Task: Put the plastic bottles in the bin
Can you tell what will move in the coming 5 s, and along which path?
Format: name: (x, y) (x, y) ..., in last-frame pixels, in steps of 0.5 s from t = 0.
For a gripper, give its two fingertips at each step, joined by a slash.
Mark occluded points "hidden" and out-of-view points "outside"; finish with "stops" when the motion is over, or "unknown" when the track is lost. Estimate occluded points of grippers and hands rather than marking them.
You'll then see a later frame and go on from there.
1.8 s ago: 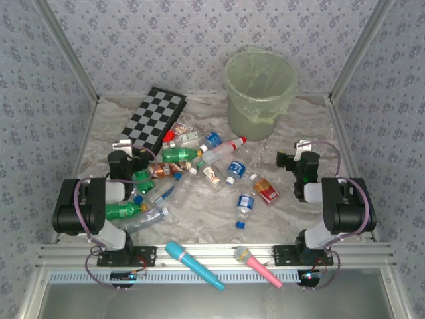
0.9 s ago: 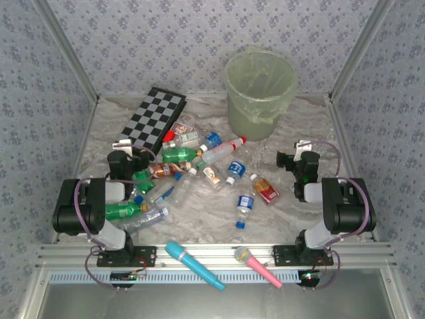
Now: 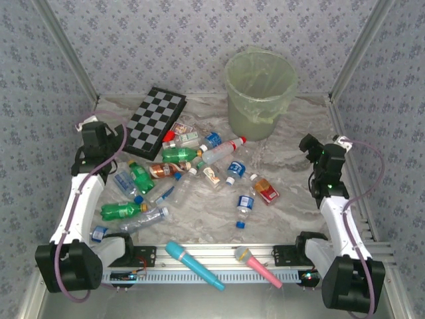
amber bottle with red label: (265, 189) (265, 189) (265, 189) (265, 189) (265, 189) (266, 186) (268, 176) (283, 123) (285, 82) (280, 62) (272, 86)
robot's left gripper: (97, 145)/(120, 131) (143, 152)/(165, 143) (152, 152)/(175, 145) (156, 151)/(179, 147) (156, 150)/(179, 145) (158, 150)/(180, 144) (159, 142)/(182, 136) (158, 135)/(181, 130) (160, 132)/(182, 128) (157, 125)/(179, 119) (156, 125)/(179, 119)
robot's right gripper: (311, 138)/(330, 152) (263, 145)/(287, 149) (260, 178)/(282, 176) (259, 189)/(278, 186) (257, 194)/(274, 190) (258, 191)/(272, 188) (260, 178)/(274, 178) (275, 123)/(289, 129) (282, 65)/(295, 73) (272, 60)/(287, 65) (273, 60)/(289, 65)

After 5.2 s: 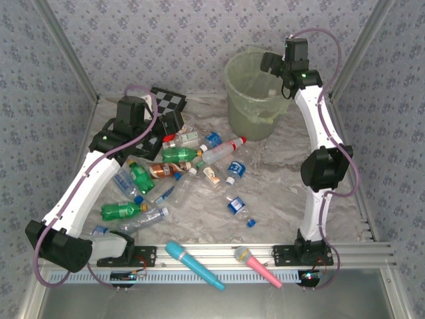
amber bottle with red label: (268, 102) (250, 98) hidden hidden hidden hidden hidden hidden hidden hidden hidden
water bottle with blue label and cap: (239, 209) (239, 209) (239, 209) (239, 209) (239, 209) (239, 209) (238, 209) (245, 189) (259, 146) (277, 95) (270, 72)
robot's left gripper: (155, 125)/(178, 119) (155, 126)/(178, 119) (155, 130)/(179, 125) (156, 150)/(178, 147) (158, 166)/(179, 163) (157, 169)/(177, 167) (155, 171)/(176, 168) (155, 171)/(175, 168) (157, 162)/(177, 159) (161, 142)/(182, 140) (165, 131)/(186, 129)
robot's right gripper: (269, 60)/(293, 67) (267, 63)/(290, 69) (258, 78)/(286, 78) (236, 143)/(263, 136) (226, 194)/(246, 184) (227, 210)/(244, 200) (231, 213)/(243, 204) (233, 201)/(244, 193) (243, 149)/(258, 145) (273, 88)/(288, 93) (265, 59)/(277, 68)

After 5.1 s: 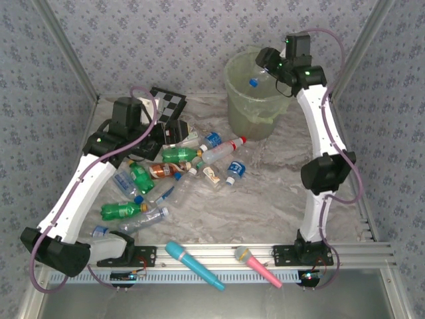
clear bottle with white cap: (182, 188) (182, 188) (182, 188) (182, 188) (182, 188) (182, 188) (183, 187) (185, 185) (186, 181) (190, 163) (197, 142)
robot's left gripper: (164, 130)/(186, 129) (162, 129)/(184, 128) (161, 129)/(184, 129) (161, 130)/(183, 130) (161, 145)/(183, 144) (168, 170)/(186, 170) (172, 185)/(189, 188) (175, 192)/(190, 195) (176, 192)/(190, 195) (179, 173)/(192, 175) (190, 147)/(203, 151)
robot's right gripper: (261, 58)/(273, 67) (252, 60)/(264, 69) (249, 57)/(269, 70) (246, 62)/(267, 73) (232, 76)/(258, 81) (230, 107)/(257, 108) (241, 109)/(267, 110) (241, 108)/(267, 109) (238, 109)/(264, 110) (231, 111)/(254, 112) (215, 113)/(227, 115)

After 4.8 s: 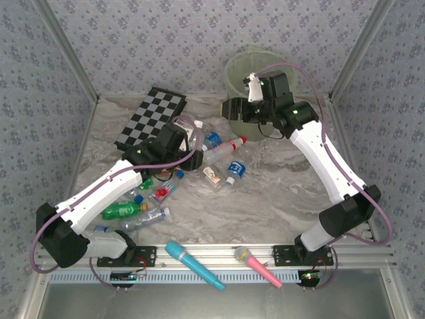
clear bottle with white cap: (195, 144) (201, 138) (208, 134) (224, 122) (261, 93) (270, 95) hidden hidden hidden hidden hidden
robot's left gripper: (185, 154)/(198, 157) (192, 147)/(205, 150) (194, 147)/(208, 152) (186, 140)/(210, 147) (156, 137)/(182, 136) (154, 141)/(180, 137) (154, 140)/(179, 137) (153, 140)/(179, 137) (146, 154)/(169, 144) (137, 192)/(150, 173) (139, 219)/(144, 200)
robot's right gripper: (223, 110)/(237, 112) (205, 115)/(215, 117) (203, 115)/(208, 117) (224, 98)/(230, 101) (275, 68)/(282, 73) (299, 41)/(306, 47) (265, 58)/(274, 61) (258, 58)/(280, 65) (255, 62)/(281, 66) (241, 94)/(266, 93) (243, 101)/(268, 99)

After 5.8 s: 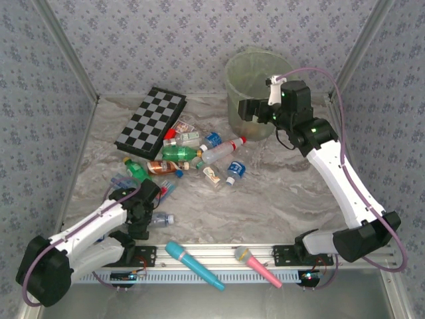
bluish clear bottle with white cap: (147, 220) (147, 206) (147, 191) (159, 149) (187, 90) (227, 53) (244, 54) (242, 63) (243, 88) (243, 94) (243, 94)
robot's left gripper: (143, 233)/(147, 214) (142, 225)/(144, 211) (141, 209)/(142, 196) (150, 157)/(155, 145) (179, 88)/(187, 78) (223, 51)/(231, 42) (238, 50)/(248, 47) (236, 58)/(247, 60) (230, 57)/(254, 62) (229, 59)/(253, 63) (207, 66)/(233, 66)
robot's right gripper: (243, 103)/(268, 102) (241, 102)/(265, 101) (238, 102)/(262, 102) (242, 97)/(263, 101) (257, 90)/(278, 95) (272, 88)/(294, 94) (275, 92)/(299, 98) (276, 94)/(299, 101) (276, 94)/(299, 101) (275, 93)/(297, 100) (258, 97)/(280, 101)

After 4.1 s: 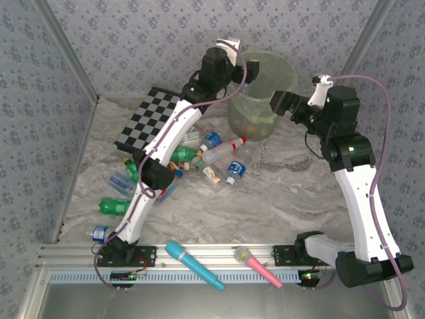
water bottle with blue label and cap: (104, 234) (104, 234) (104, 234) (104, 234) (104, 234) (104, 234) (104, 234) (104, 233) (104, 232) (105, 231) (108, 224)
robot's left gripper: (230, 57)/(254, 62) (227, 61)/(251, 65) (197, 73)/(224, 71) (133, 135)/(153, 119) (96, 186)/(108, 161) (92, 229)/(98, 204) (92, 239)/(98, 216) (89, 232)/(95, 210) (90, 236)/(96, 213) (93, 241)/(97, 222) (97, 231)/(101, 213)
robot's right gripper: (276, 95)/(299, 101) (273, 93)/(295, 100) (254, 97)/(277, 101) (237, 97)/(260, 97) (204, 103)/(226, 98) (193, 113)/(214, 106) stops

